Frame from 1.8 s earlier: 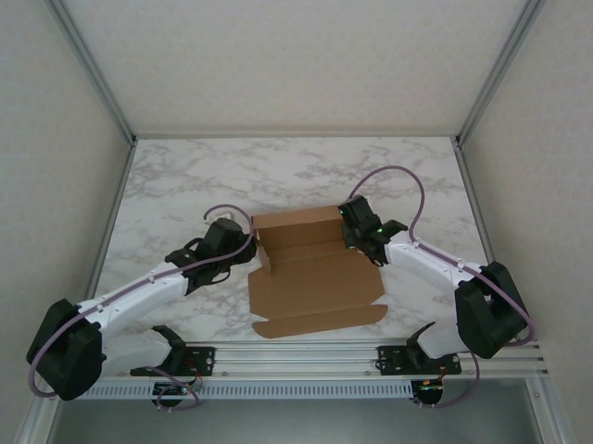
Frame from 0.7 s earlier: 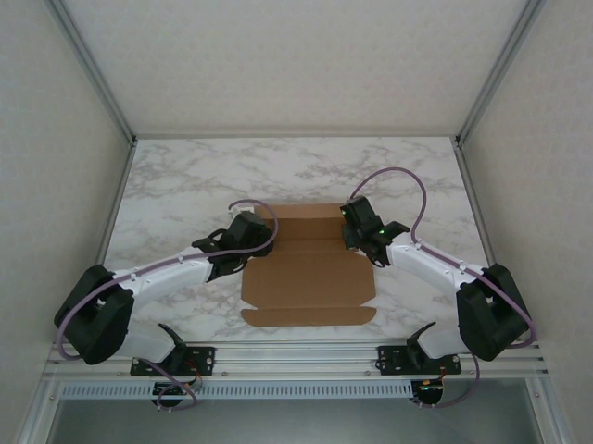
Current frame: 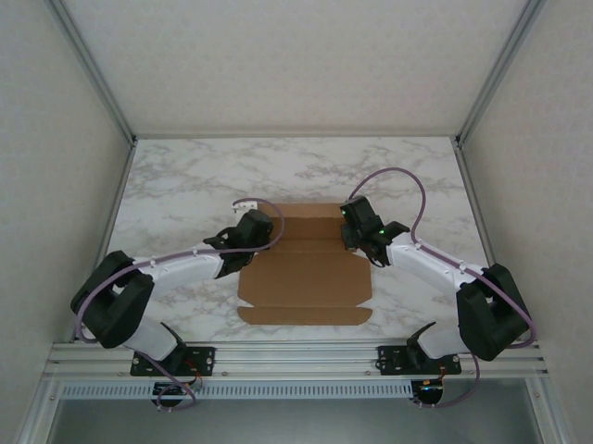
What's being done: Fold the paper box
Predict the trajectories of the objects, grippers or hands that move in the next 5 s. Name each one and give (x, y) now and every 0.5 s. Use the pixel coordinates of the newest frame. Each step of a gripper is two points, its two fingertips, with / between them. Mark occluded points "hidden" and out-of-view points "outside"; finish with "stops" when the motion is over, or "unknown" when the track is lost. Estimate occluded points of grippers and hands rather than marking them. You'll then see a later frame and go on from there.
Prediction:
brown cardboard box: (305, 266) (302, 264) (303, 266) (305, 266) (306, 265) (306, 265) (307, 265) (308, 264) (308, 265) (308, 249) (309, 234)
robot's left gripper: (252, 226)/(256, 226) (253, 221)/(255, 220) (246, 227)/(260, 225) (244, 231)/(263, 228) (244, 233)/(262, 230) (233, 218)/(251, 214) (239, 218)/(255, 213) (243, 222)/(256, 217) (234, 208)/(252, 202) (211, 202)/(232, 197) (200, 202)/(221, 196)
robot's right gripper: (355, 230)/(357, 230) (354, 231)/(356, 230) (355, 230)/(357, 230) (350, 228)/(363, 228) (345, 226)/(367, 224) (346, 216)/(371, 215) (354, 213)/(375, 215) (353, 213)/(372, 217) (347, 202)/(368, 197) (315, 220)/(329, 209) (312, 201)/(324, 196)

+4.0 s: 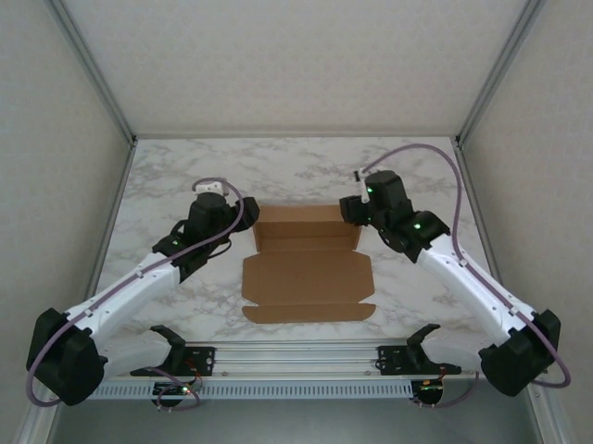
brown cardboard box: (308, 265) (308, 249) (309, 234) (309, 219) (310, 218) (306, 210) (304, 213) (301, 215) (298, 215) (296, 214) (292, 213)
robot's left gripper: (233, 208)/(251, 202) (210, 203)/(232, 197) (199, 202)/(221, 196) (183, 201)/(206, 193) stops
robot's right gripper: (347, 201)/(368, 197) (315, 220)/(329, 209) (312, 201)/(324, 196) (329, 196)/(346, 196) (323, 201)/(343, 200) (328, 206)/(339, 206) (344, 220)/(354, 228) (331, 224)/(353, 241) (326, 195)/(348, 188) (317, 195)/(331, 185) (330, 199)/(338, 195)

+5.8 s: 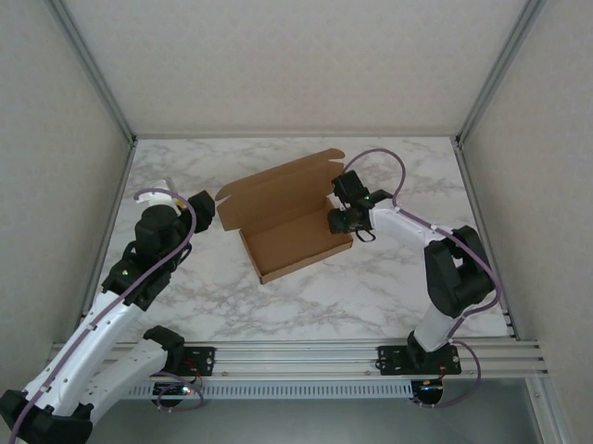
robot's left gripper: (181, 201)/(202, 192) (180, 200)/(201, 192) (180, 200)/(201, 192) (180, 202)/(202, 193) (180, 202)/(200, 189) (194, 196)/(219, 191) (190, 210)/(216, 206) (178, 205)/(200, 194) (172, 202)/(191, 186) (186, 193)/(203, 178) (188, 192)/(204, 178)
robot's right gripper: (336, 224)/(352, 222) (334, 221)/(344, 218) (343, 221)/(345, 220) (342, 232)/(355, 228) (344, 194)/(369, 191) (342, 193)/(366, 185) (351, 191)/(372, 182) (342, 177)/(359, 162) (339, 179)/(347, 168) (333, 184)/(337, 178) (329, 186)/(329, 186)

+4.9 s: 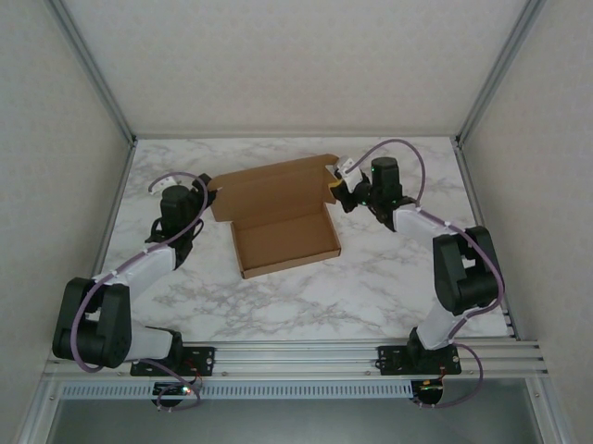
brown cardboard box: (278, 214) (276, 211) (280, 213) (289, 214) (286, 215) (287, 215) (286, 214) (286, 213) (282, 213) (286, 222) (286, 231)
robot's left gripper: (188, 192)/(204, 178) (187, 191)/(202, 176) (187, 189)/(203, 174) (177, 187)/(199, 177) (199, 197)/(217, 198) (211, 197)/(230, 202) (220, 191)/(231, 195) (233, 188)/(235, 188) (230, 190)/(231, 190) (232, 201)/(234, 201) (232, 214)/(235, 214)
robot's right gripper: (330, 186)/(330, 186) (321, 182)/(322, 182) (325, 184)/(325, 184) (339, 189)/(339, 189) (338, 191)/(338, 191) (339, 192)/(339, 192) (338, 193)/(338, 193) (338, 195)/(338, 195) (330, 195)/(330, 195) (334, 202)/(334, 202) (335, 209)/(335, 209)

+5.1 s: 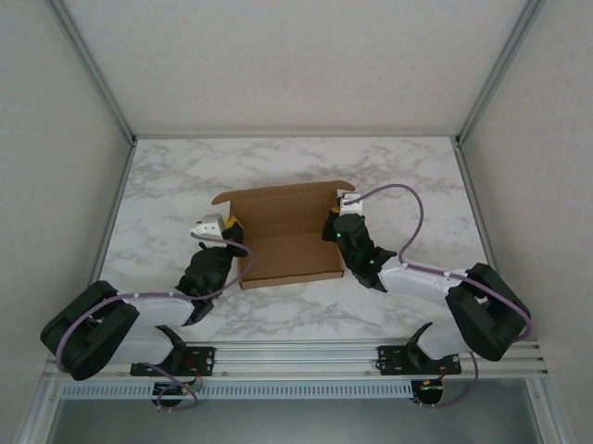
brown cardboard box: (286, 233) (287, 231) (288, 231) (290, 238) (294, 243) (298, 246) (301, 247) stops
robot's left gripper: (232, 217)/(235, 217) (234, 215)/(235, 215) (237, 216)/(237, 216) (239, 230)/(240, 230) (243, 235)/(243, 235) (245, 235)/(245, 235) (250, 233)/(251, 233) (250, 233)/(251, 233) (245, 240)/(259, 242) (233, 242)/(244, 241) (198, 237)/(210, 231)
robot's right gripper: (334, 211)/(334, 211) (334, 211)/(334, 211) (335, 213)/(335, 213) (338, 218)/(338, 218) (335, 234)/(345, 233) (351, 241)/(365, 238) (348, 212)/(356, 209) (310, 187)/(318, 186) (313, 222)/(320, 221) (313, 228)/(320, 227) (313, 232)/(320, 231)

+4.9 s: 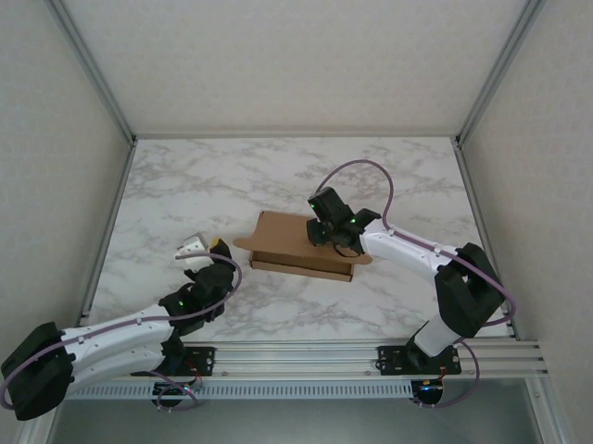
robot's left gripper: (204, 243)/(215, 238) (206, 207)/(219, 203) (239, 198)/(250, 197) (266, 222)/(266, 222) (264, 234)/(265, 233) (262, 246)/(263, 245) (251, 227)/(262, 223) (240, 219)/(253, 213) (249, 232)/(260, 226) (253, 231)/(262, 226) (241, 228)/(253, 223)
robot's right gripper: (313, 230)/(320, 229) (313, 245)/(320, 244) (307, 242)/(314, 240) (317, 243)/(323, 242) (331, 243)/(337, 243) (340, 261)/(345, 261) (346, 253)/(355, 253) (350, 245)/(368, 250) (337, 243)/(361, 254) (339, 240)/(360, 255) (347, 241)/(374, 243)

